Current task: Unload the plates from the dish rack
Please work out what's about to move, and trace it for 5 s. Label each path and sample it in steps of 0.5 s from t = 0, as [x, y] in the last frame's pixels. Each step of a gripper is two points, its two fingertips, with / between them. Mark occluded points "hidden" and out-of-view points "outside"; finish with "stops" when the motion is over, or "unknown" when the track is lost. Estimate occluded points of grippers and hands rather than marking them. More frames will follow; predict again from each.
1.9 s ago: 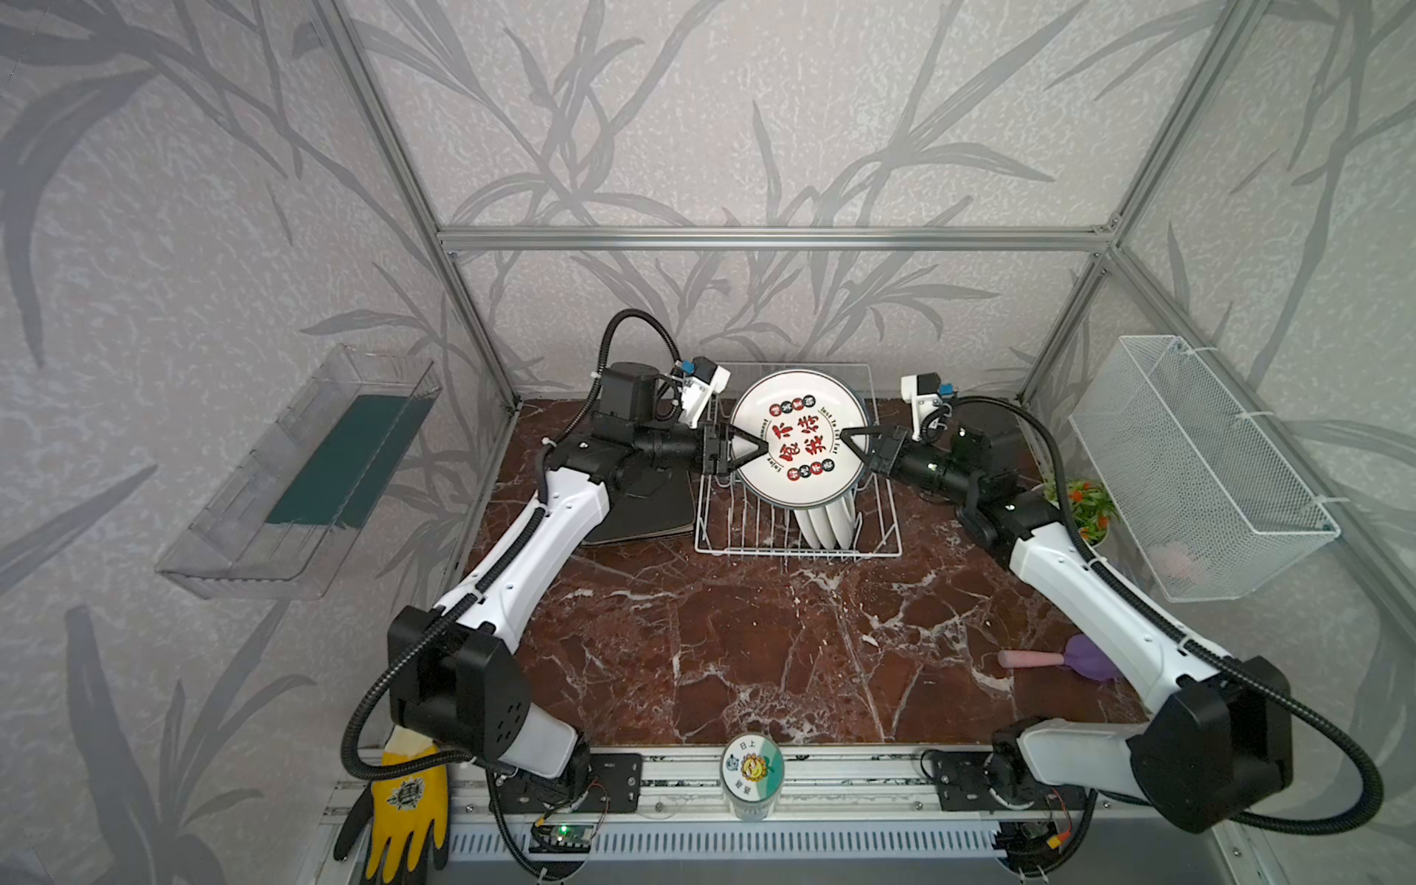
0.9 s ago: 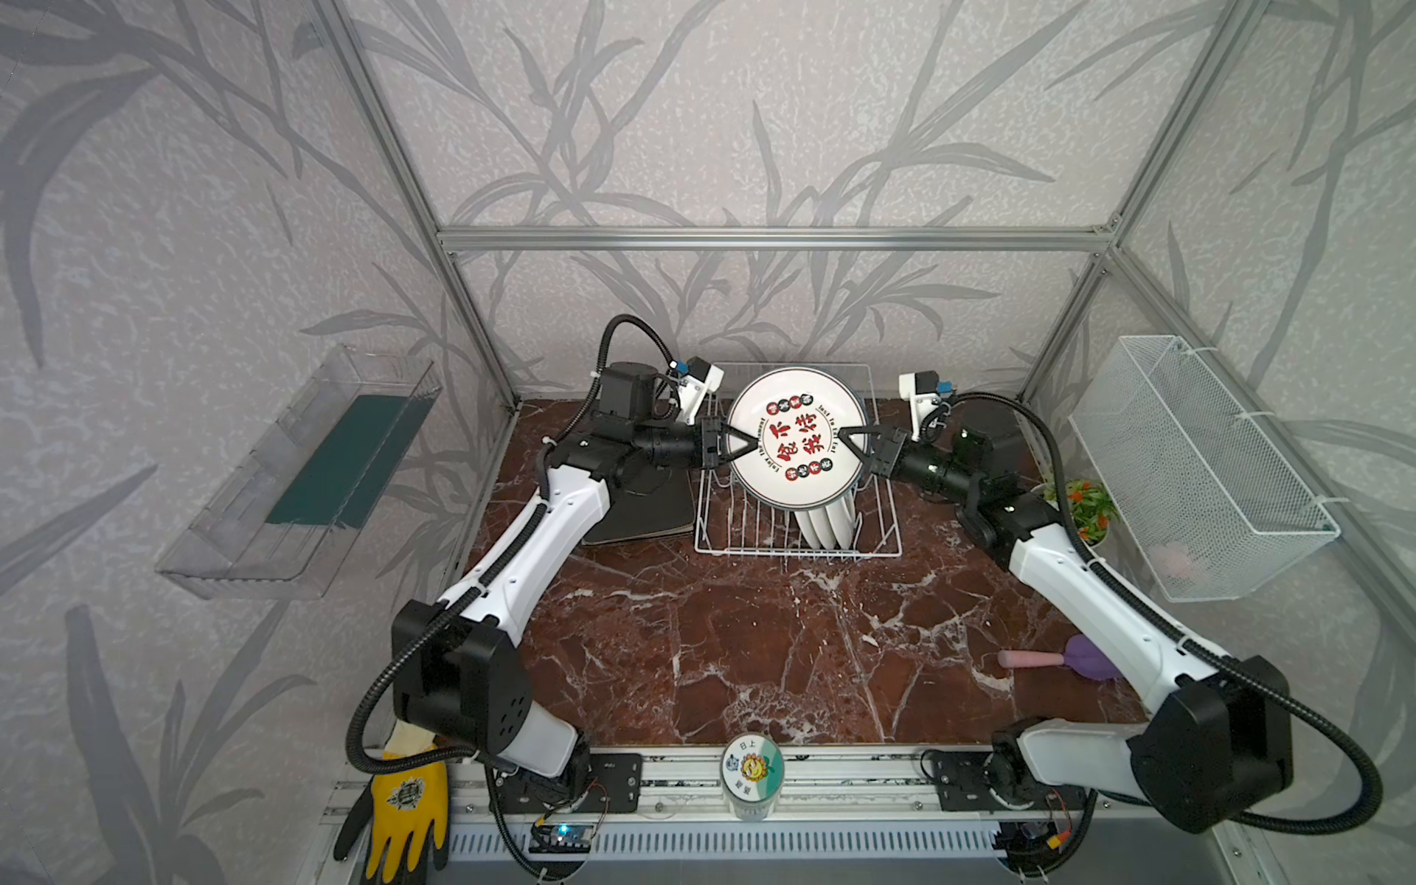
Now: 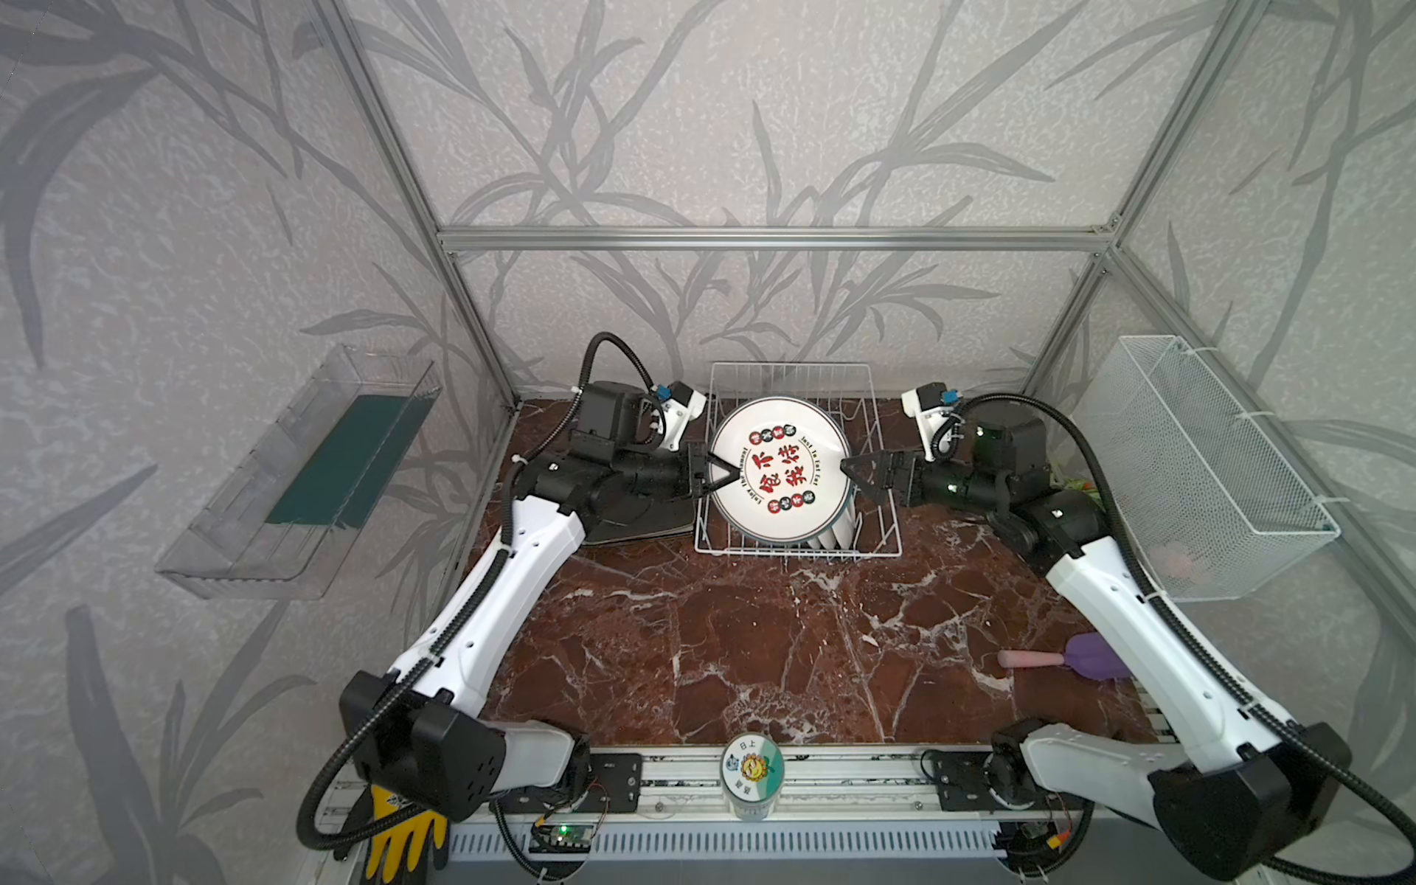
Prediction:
white plate with red characters: [781, 469] [756, 569] [745, 622] [747, 631] [751, 634] stops
robot's left gripper: [736, 475]/[739, 475] [712, 572]/[715, 571] [703, 623]/[706, 622] [708, 626]/[711, 625] [714, 634]/[716, 632] [722, 636]/[724, 635] [707, 639]/[725, 632] [688, 632]/[727, 619] [672, 591]/[720, 578] [695, 505]/[741, 492] [754, 490]/[788, 479]
robot's right gripper: [842, 465]/[881, 460] [851, 490]/[891, 478] [845, 503]/[887, 487] [839, 510]/[883, 490] [840, 511]/[885, 491] [839, 510]/[884, 490] [840, 510]/[886, 491] [845, 510]/[893, 490] [847, 507]/[895, 488] [851, 495]/[901, 479] [857, 493]/[909, 478]

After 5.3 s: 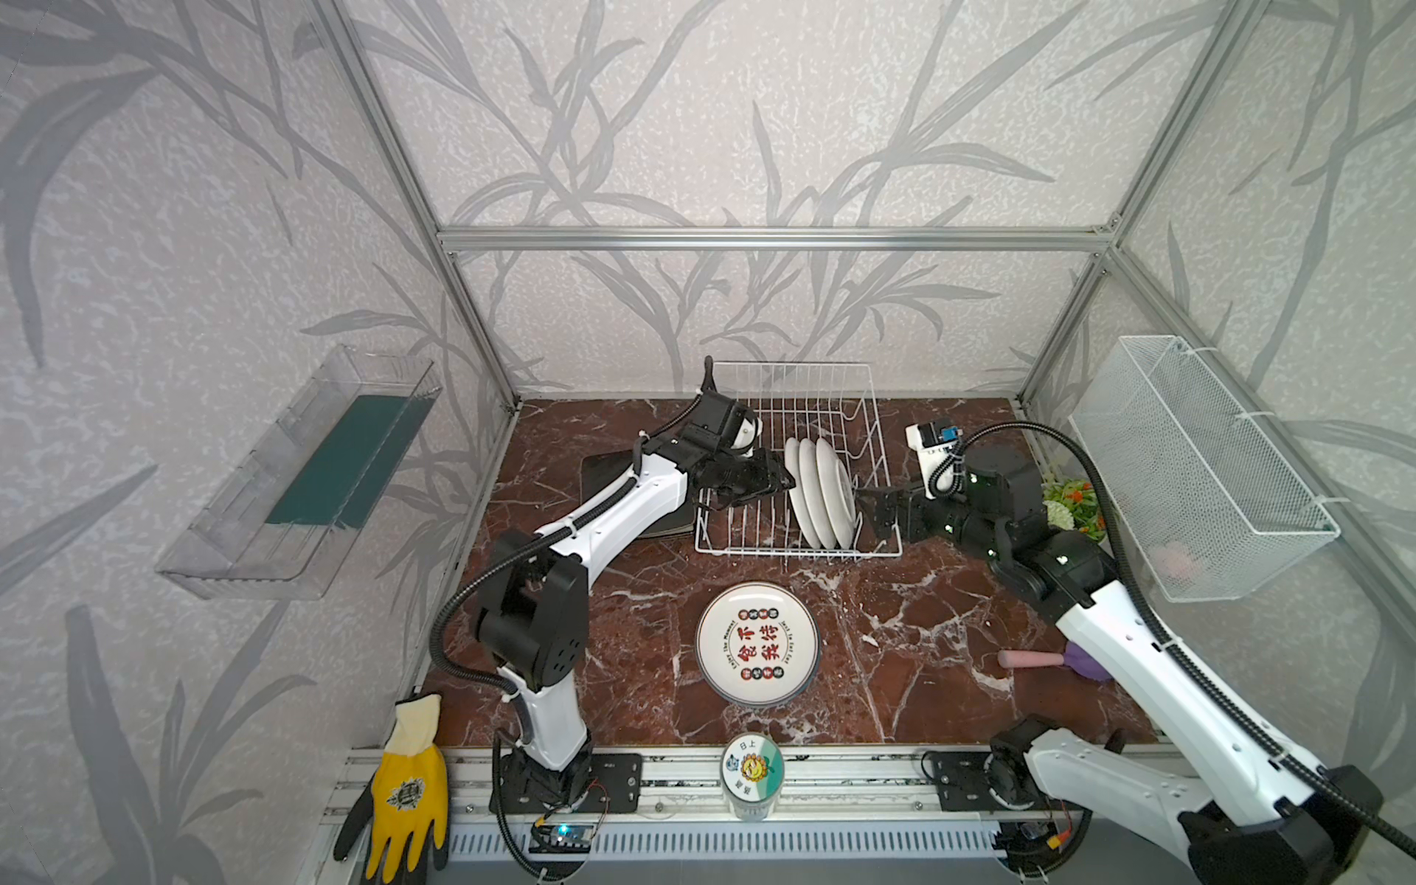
white plate with orange sunburst: [803, 491] [804, 491] [807, 491] [810, 491] [810, 488] [807, 477] [801, 465] [781, 457] [762, 432] [741, 398] [741, 405]
robot's left gripper: [769, 492]/[794, 483] [788, 479]/[801, 475] [799, 475]/[803, 473] [808, 472]/[810, 471] [808, 467]/[810, 466] [803, 455]/[805, 454] [794, 442]/[796, 440] [780, 437]/[782, 435] [766, 418]/[769, 417] [738, 397]/[740, 397] [735, 444]/[737, 447]
robot's right gripper: [857, 494]/[909, 479] [858, 495]/[910, 479] [861, 494]/[914, 478] [862, 493]/[915, 477] [868, 490]/[921, 475] [870, 489]/[925, 474] [870, 492]/[924, 478] [871, 493]/[925, 481] [869, 493]/[922, 482] [861, 482]/[910, 474] [849, 454]/[894, 455]

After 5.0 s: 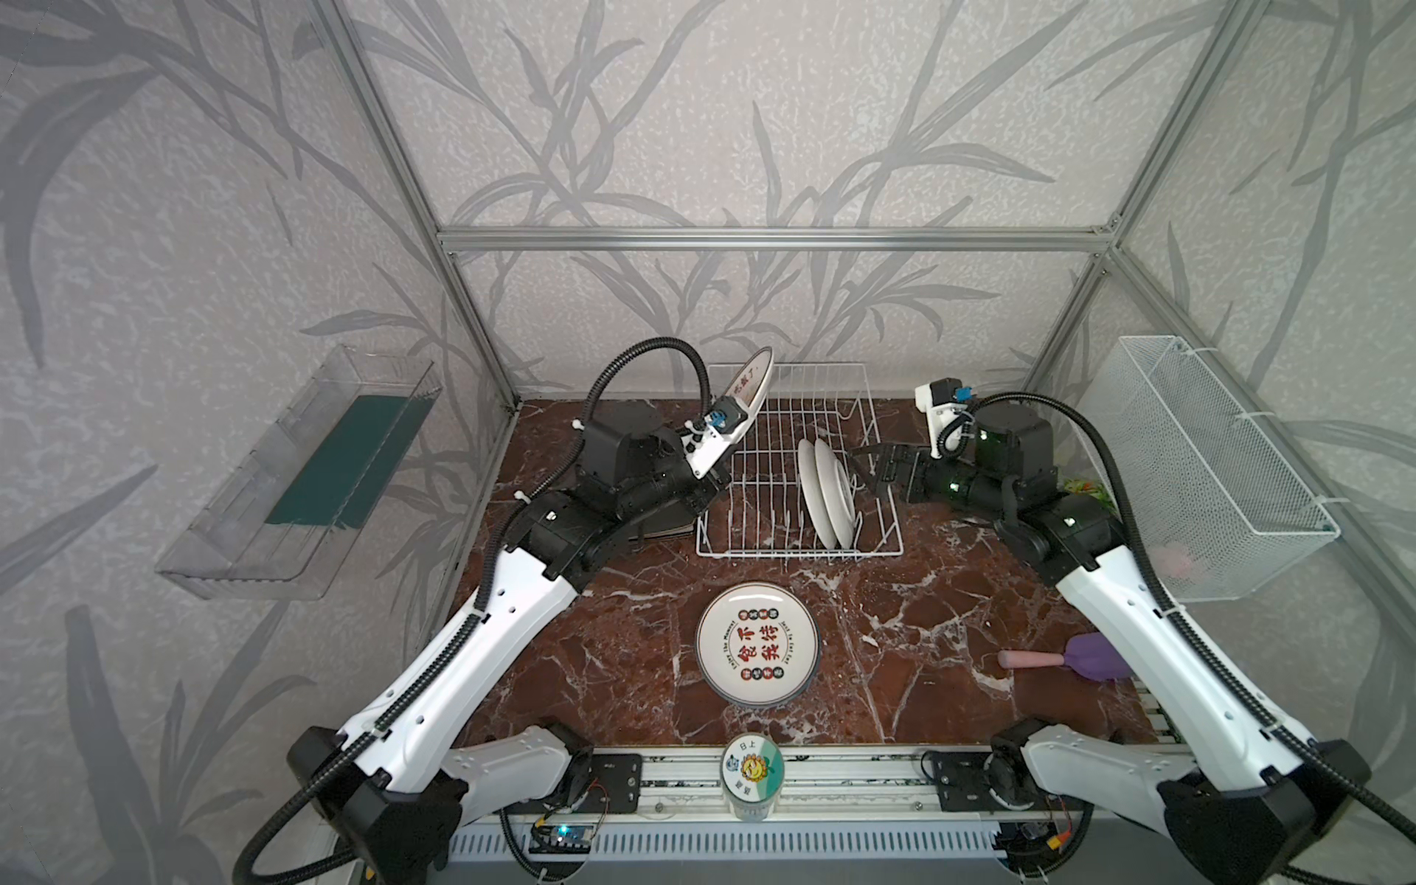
white plate with orange sunburst: [741, 405] [748, 434] [759, 439] [766, 440] [768, 441] [776, 445] [789, 444] [787, 454] [782, 457] [779, 460] [766, 504]
robot's left gripper: [735, 444]/[737, 447] [741, 478]/[741, 481] [749, 481]/[749, 484] [754, 485]/[754, 488] [757, 482]/[757, 485] [744, 446]/[762, 502] [648, 413]/[706, 452] [716, 444]/[745, 450] [740, 454]/[751, 454] [742, 462]/[743, 461] [739, 471]/[740, 470]
robot's right gripper: [849, 454]/[894, 455] [831, 428]/[868, 437] [801, 427]/[831, 439] [801, 434]/[816, 442] [808, 434]/[812, 437] [814, 445]/[817, 447] [831, 440]/[834, 443] [830, 446]/[833, 447] [824, 449]/[826, 449] [820, 453]/[823, 453] [816, 462]/[846, 462]

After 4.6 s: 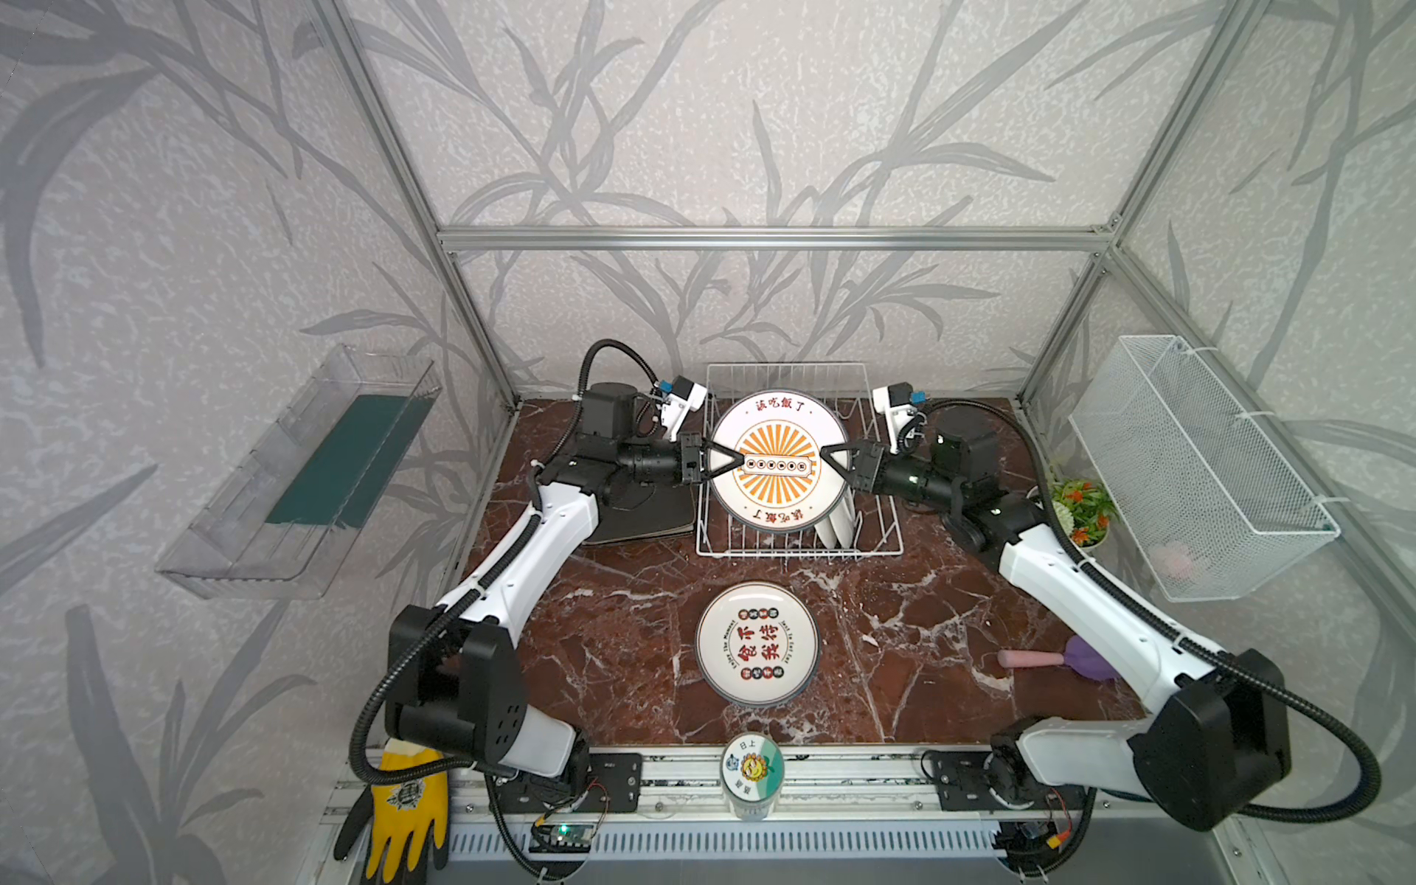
white plate with orange sunburst: [779, 460] [763, 516] [748, 571] [741, 622] [746, 630] [750, 637] stops
robot's left gripper: [742, 461]/[744, 461] [734, 475]/[736, 475] [708, 567]/[710, 567] [701, 619]/[703, 617] [708, 620]/[710, 619] [715, 635]/[717, 634] [708, 639]/[729, 627] [693, 638]/[734, 617] [685, 629]/[731, 608] [684, 574]/[732, 558] [722, 491]/[765, 479]
robot's right gripper: [820, 453]/[823, 453] [822, 462]/[859, 459] [850, 518]/[892, 489] [849, 530]/[890, 499] [848, 529]/[890, 499] [847, 527]/[890, 497] [845, 524]/[889, 495] [845, 523]/[888, 494] [843, 523]/[887, 494] [845, 521]/[890, 493] [854, 506]/[906, 486]

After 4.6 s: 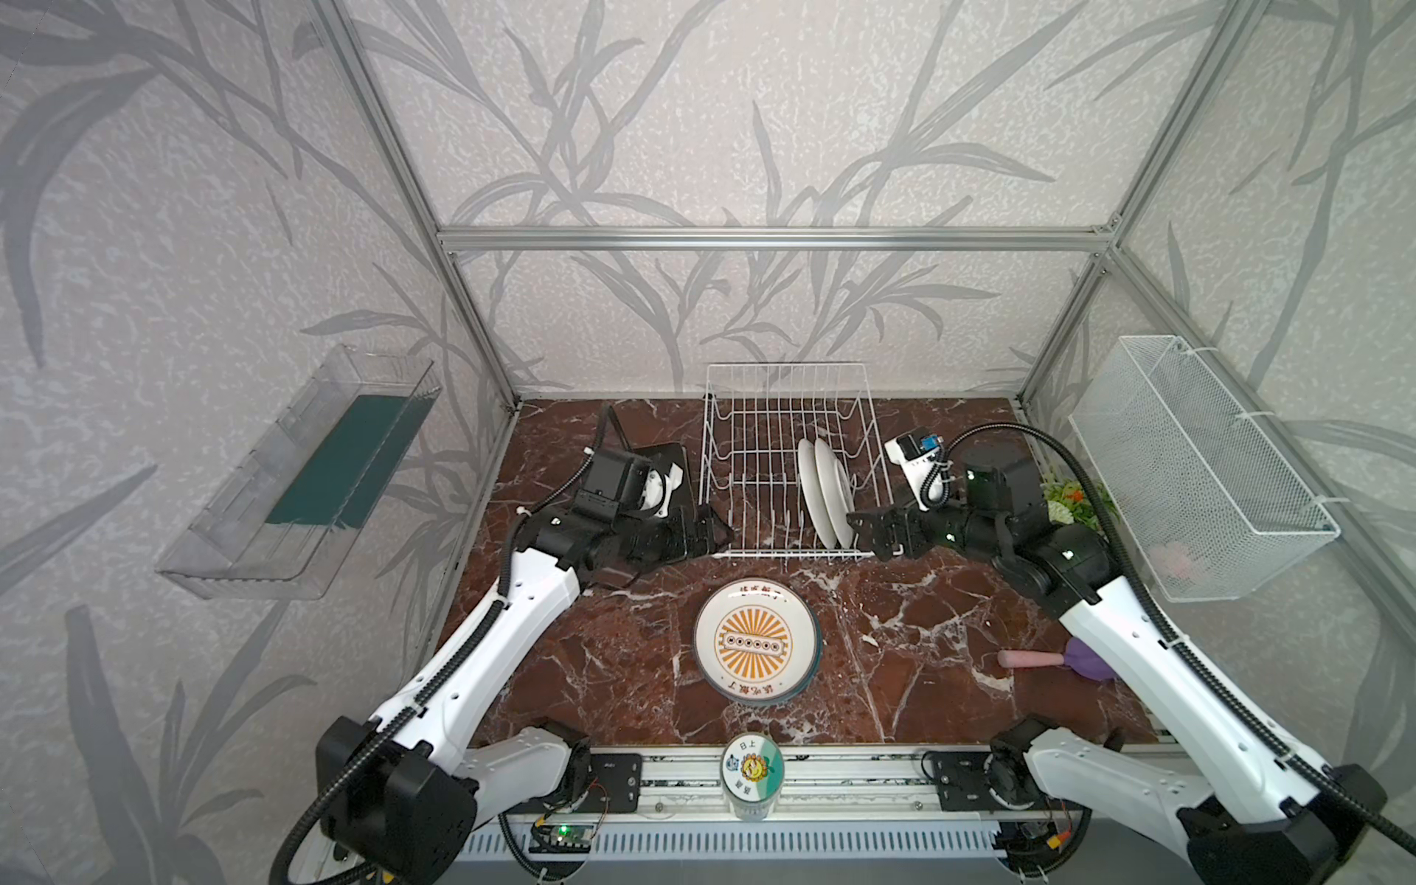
white plate with orange sunburst: [816, 493] [816, 493] [816, 493] [817, 493] [822, 493] [825, 493] [825, 489] [822, 480] [814, 468] [804, 445] [790, 415]
robot's left gripper: [685, 552]/[733, 536] [736, 484]/[776, 473] [786, 476]/[810, 470] [802, 484]/[815, 480] [819, 479]/[822, 478] [824, 478]/[826, 476] [823, 476]/[825, 474] [820, 463]/[822, 462] [815, 452]/[816, 451] [806, 437]/[808, 436] [791, 410]/[793, 410]
robot's right gripper: [847, 519]/[894, 491] [856, 503]/[908, 485] [857, 511]/[910, 495] [863, 509]/[917, 494] [863, 510]/[917, 494] [863, 509]/[917, 494] [865, 509]/[919, 492] [867, 507]/[922, 491] [869, 505]/[924, 492] [869, 503]/[924, 493] [876, 494]/[932, 487]

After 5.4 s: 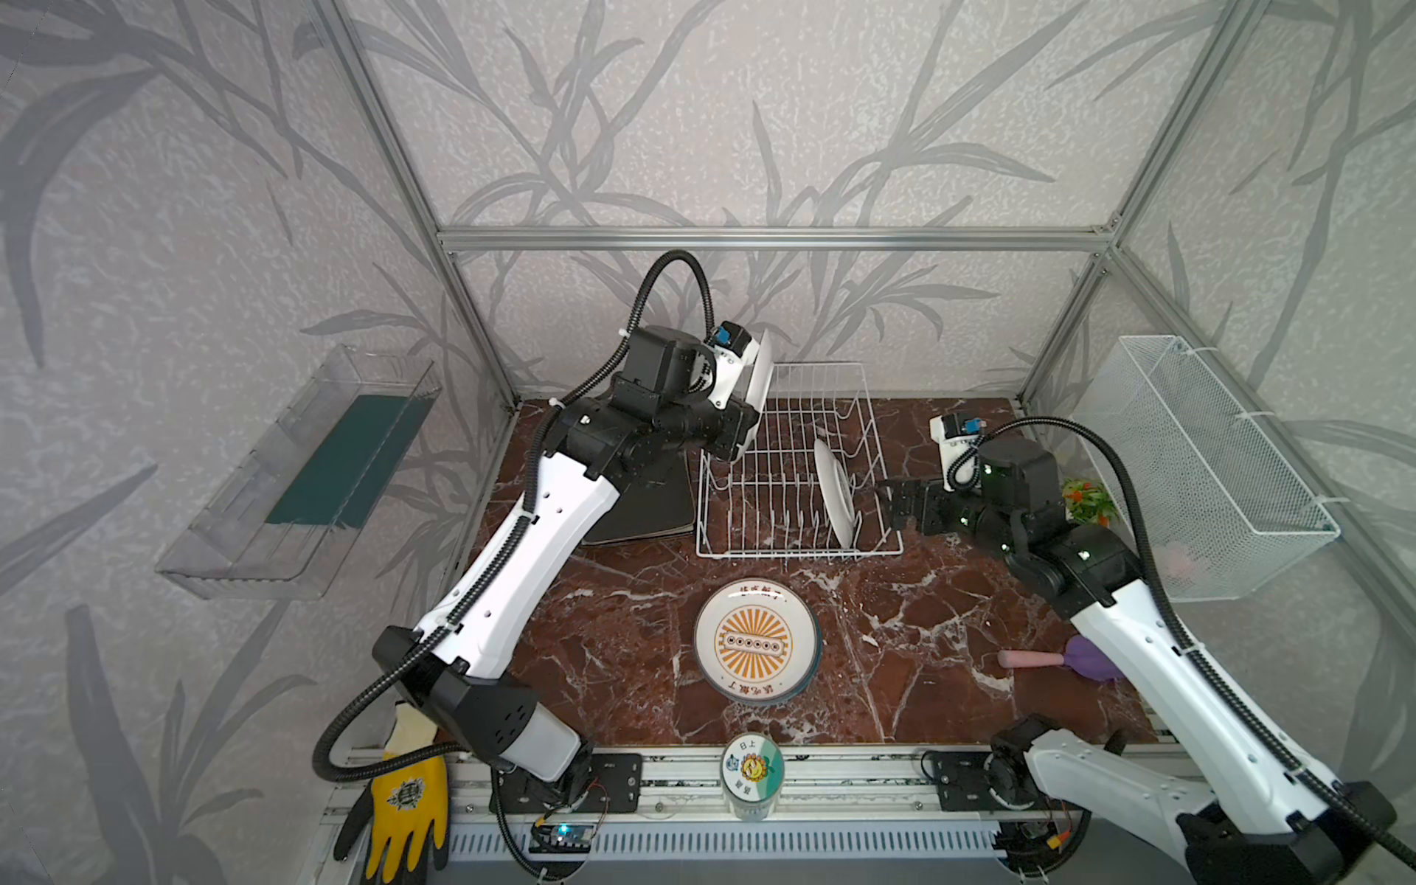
white plate with orange sunburst: [754, 394] [770, 427] [783, 449] [791, 447] [795, 448] [814, 438] [815, 442] [808, 454] [797, 468] [787, 482] [772, 511]
robot's left gripper: [756, 417]/[759, 418] [756, 468]/[758, 471] [764, 492]/[765, 495] [773, 489]/[773, 492] [773, 470]/[770, 502] [718, 430]/[756, 487] [722, 442]/[764, 460] [759, 448]/[780, 453] [766, 454]/[773, 456] [764, 465]/[766, 466] [733, 506]/[736, 506]
robot's right gripper: [876, 485]/[932, 479] [865, 447]/[916, 448] [836, 439]/[869, 449] [826, 449]/[843, 459] [828, 447]/[830, 449] [860, 445]/[863, 447] [859, 449]/[861, 451] [853, 454]/[855, 455] [847, 458]/[849, 458] [839, 462]/[852, 462] [849, 497]/[882, 480]

